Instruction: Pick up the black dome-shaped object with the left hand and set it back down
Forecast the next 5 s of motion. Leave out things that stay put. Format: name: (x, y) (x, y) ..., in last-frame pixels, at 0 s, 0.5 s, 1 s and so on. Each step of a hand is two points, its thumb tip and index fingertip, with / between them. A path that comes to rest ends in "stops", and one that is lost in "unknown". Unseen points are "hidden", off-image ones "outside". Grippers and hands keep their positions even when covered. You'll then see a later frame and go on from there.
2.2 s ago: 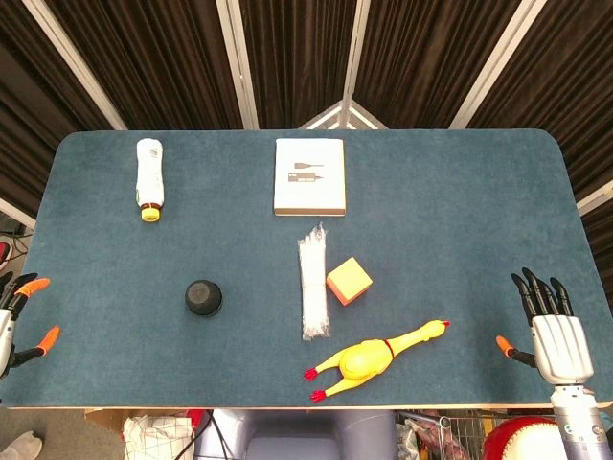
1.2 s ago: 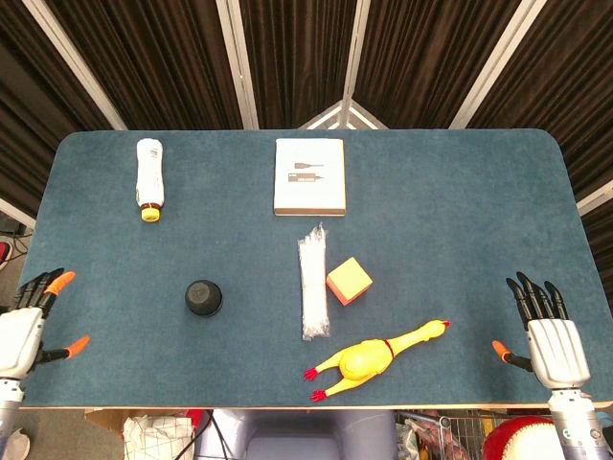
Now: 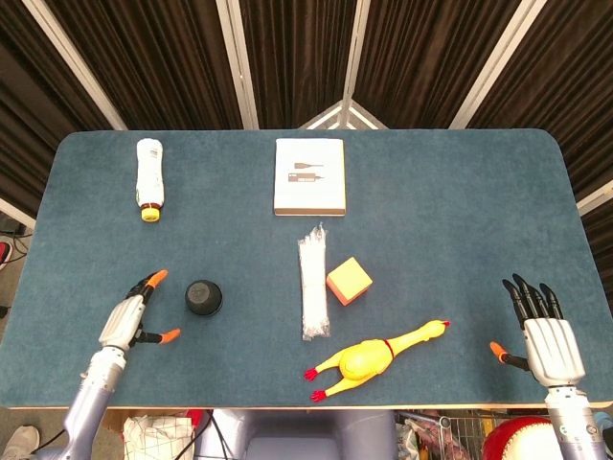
black dome-shaped cup: (203, 297) (203, 297) (203, 297) (203, 297) (204, 297) (203, 295) (199, 283) (188, 271) (182, 266) (208, 276) (214, 284)
black round base: (204, 299) (204, 299) (204, 299) (204, 299) (205, 298) (204, 296) (201, 284) (190, 272) (184, 268) (211, 278) (216, 285)
left robot hand: (180, 331)/(167, 271) (199, 327)/(187, 266) (207, 326)/(195, 267) (208, 323)/(197, 266) (209, 318)/(200, 264) (208, 313)/(198, 262) (206, 302)/(196, 253) (196, 292)/(189, 244) (188, 289)/(186, 241) (212, 300)/(215, 251) (218, 307)/(220, 259)
right robot hand: (490, 342)/(503, 280) (490, 343)/(502, 281) (489, 344)/(501, 281) (488, 344)/(500, 281) (486, 345)/(497, 282) (485, 346)/(496, 283) (484, 347)/(495, 284) (485, 347)/(497, 284) (488, 346)/(500, 283) (487, 346)/(499, 283) (480, 350)/(489, 287)

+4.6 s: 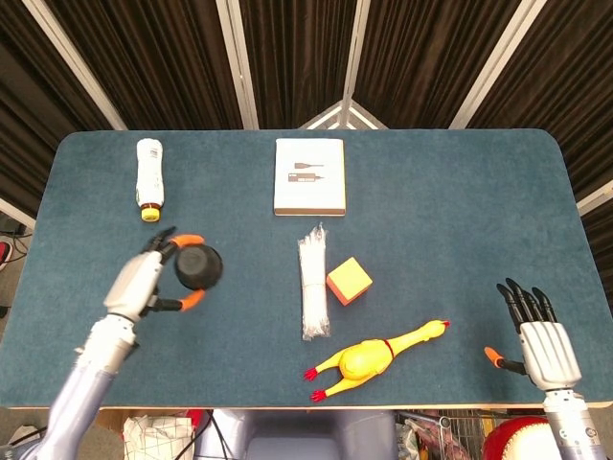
black dome-shaped cup: (198, 266) (217, 288) (146, 253) (170, 243) (160, 264) (153, 253) (147, 241) (215, 292) (190, 295) stops
black round base: (201, 268) (219, 289) (150, 254) (174, 244) (163, 264) (156, 254) (150, 242) (217, 293) (192, 296) stops
left robot hand: (203, 291)/(204, 241) (222, 311)/(224, 264) (159, 278)/(148, 226) (182, 269)/(173, 215) (169, 286)/(163, 239) (162, 275)/(155, 229) (158, 264)/(151, 217) (218, 316)/(221, 266) (194, 316)/(195, 273) stops
right robot hand: (485, 348)/(497, 284) (479, 351)/(487, 287) (482, 349)/(492, 285) (480, 349)/(490, 287) (482, 349)/(493, 286) (481, 349)/(492, 286) (480, 350)/(490, 287) (478, 351)/(488, 287) (477, 351)/(486, 288) (474, 352)/(484, 289) (473, 353)/(482, 290)

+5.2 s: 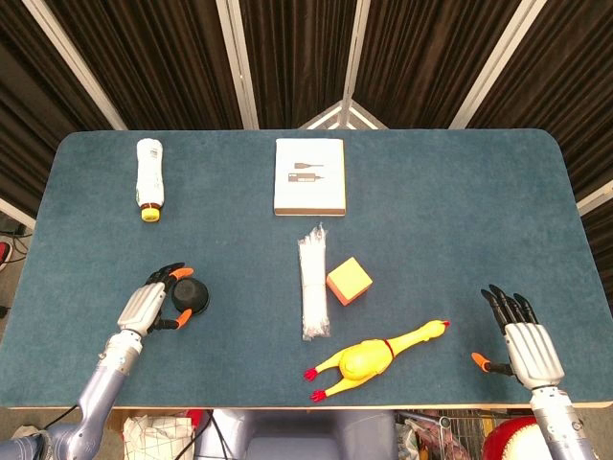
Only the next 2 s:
black dome-shaped cup: (191, 296) (191, 294) (200, 269) (233, 288) (234, 300)
left robot hand: (191, 310)/(193, 271) (191, 308)/(193, 272) (200, 287)/(201, 246) (234, 303)/(239, 267) (234, 319)/(236, 260)

